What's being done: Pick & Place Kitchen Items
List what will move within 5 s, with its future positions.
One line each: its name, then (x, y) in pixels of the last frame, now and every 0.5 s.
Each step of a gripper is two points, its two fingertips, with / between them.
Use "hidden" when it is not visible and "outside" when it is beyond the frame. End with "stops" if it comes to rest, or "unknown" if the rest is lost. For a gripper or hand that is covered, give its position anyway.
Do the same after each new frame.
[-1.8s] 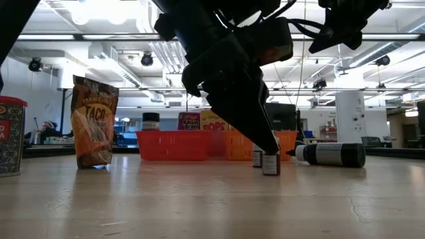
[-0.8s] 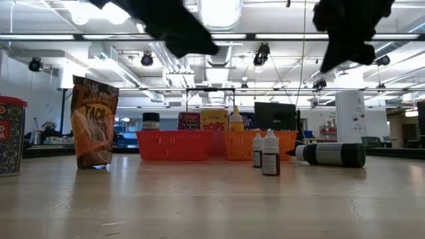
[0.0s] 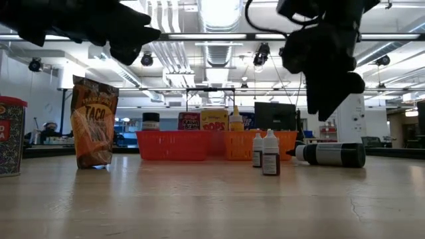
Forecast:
large black squeeze bottle: (329, 155) (329, 155) (329, 155) (324, 146) (310, 125) (299, 110) (308, 122) (303, 131) stops
robot's left gripper: (160, 34)/(151, 21) (159, 40)/(149, 28) (159, 41)/(149, 29) (158, 42)/(148, 30) (158, 43)/(148, 31) (158, 43)/(149, 31) (160, 45)/(152, 34) (162, 43)/(154, 31) (161, 44)/(154, 33) (161, 45)/(154, 33) (159, 51)/(152, 40)
robot's right gripper: (313, 114)/(322, 121) (301, 133)/(312, 135) (314, 153)/(324, 151) (314, 167)/(322, 165) (308, 144)/(314, 144) (274, 106)/(280, 109) (296, 119)/(302, 121) (290, 135)/(298, 137) (282, 136)/(291, 138) (276, 81)/(284, 86) (269, 28)/(273, 35)

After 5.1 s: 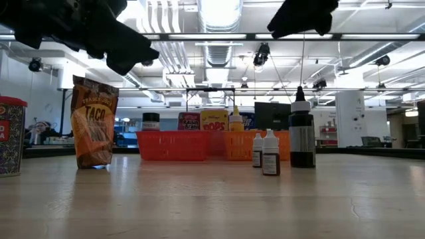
small dark dropper bottle: (258, 151) (258, 151) (258, 151) (258, 151) (258, 151) (258, 151) (258, 151) (258, 151) (259, 151) (259, 151) (260, 141)
robot's left gripper: (158, 55)/(151, 44) (158, 62)/(151, 53) (154, 65)/(152, 60) (152, 67)/(151, 62) (149, 73)/(149, 69) stops
robot's right gripper: (269, 30)/(273, 37) (259, 37)/(260, 42) (254, 62)/(255, 69) (256, 91)/(256, 98) (255, 116)/(255, 120) (255, 123)/(255, 126) (261, 135)/(261, 136) (261, 146)/(261, 147) (259, 147)/(259, 148) (256, 147)/(256, 147) (248, 133)/(249, 134)

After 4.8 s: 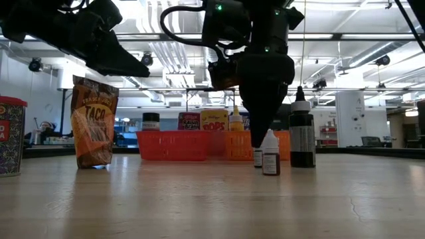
small dark dropper bottle: (259, 151) (263, 125) (266, 98) (274, 119) (277, 131) (279, 139) hidden hidden hidden hidden hidden
robot's right gripper: (256, 146)/(256, 146) (249, 95)/(250, 97) (264, 95)/(265, 96) (275, 117)/(276, 118) (274, 123)/(276, 123) (275, 134)/(277, 134) (274, 134)/(276, 135) (278, 139)/(280, 139) (277, 139)/(280, 140) (266, 126)/(271, 127) (265, 88)/(266, 90)

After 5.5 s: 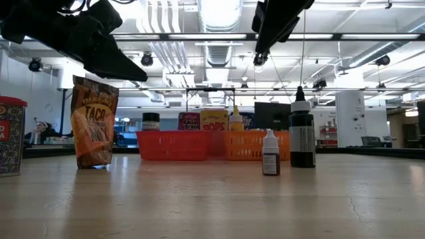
small red dropper bottle: (271, 154) (271, 154) (271, 154) (271, 154) (269, 154) (266, 154) (265, 154) (266, 155) (246, 130) (242, 92) (252, 106)
robot's right gripper: (261, 47)/(260, 52) (268, 93)/(263, 98) (274, 117)/(267, 119) (275, 138)/(269, 137) (277, 146)/(274, 145) (270, 146)/(266, 145) (264, 146)/(260, 144) (264, 146)/(263, 145) (247, 130)/(246, 130) (241, 82)/(242, 83) (251, 97)/(251, 98)

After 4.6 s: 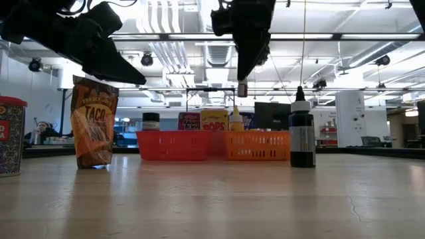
small red dropper bottle: (242, 84) (254, 111) hidden hidden hidden hidden hidden hidden hidden hidden hidden
robot's right gripper: (241, 80)/(242, 81) (253, 104)/(254, 105) (258, 123)/(259, 123) (262, 134)/(263, 134) (262, 138)/(262, 138) (266, 87)/(266, 89) (302, 53)/(300, 58) (303, 73)/(300, 80) (302, 85)/(300, 90) (301, 104)/(300, 106) (300, 103)/(299, 103)

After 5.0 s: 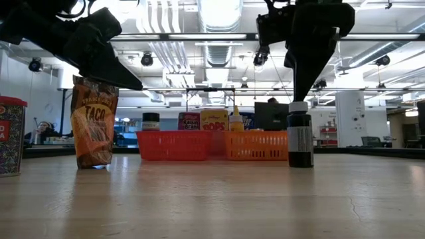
large black squeeze bottle: (299, 131) (274, 114) (252, 100) (242, 103) (241, 120) (241, 128) stops
robot's right gripper: (300, 103)/(299, 103) (284, 91)/(283, 92) (252, 70)/(252, 71) (250, 84)/(251, 84) (244, 95)/(244, 95) (245, 111)/(246, 111) (245, 110)/(246, 111) (269, 70)/(269, 73) (306, 35)/(306, 35) (346, 34)/(346, 34) (364, 38)/(364, 38)

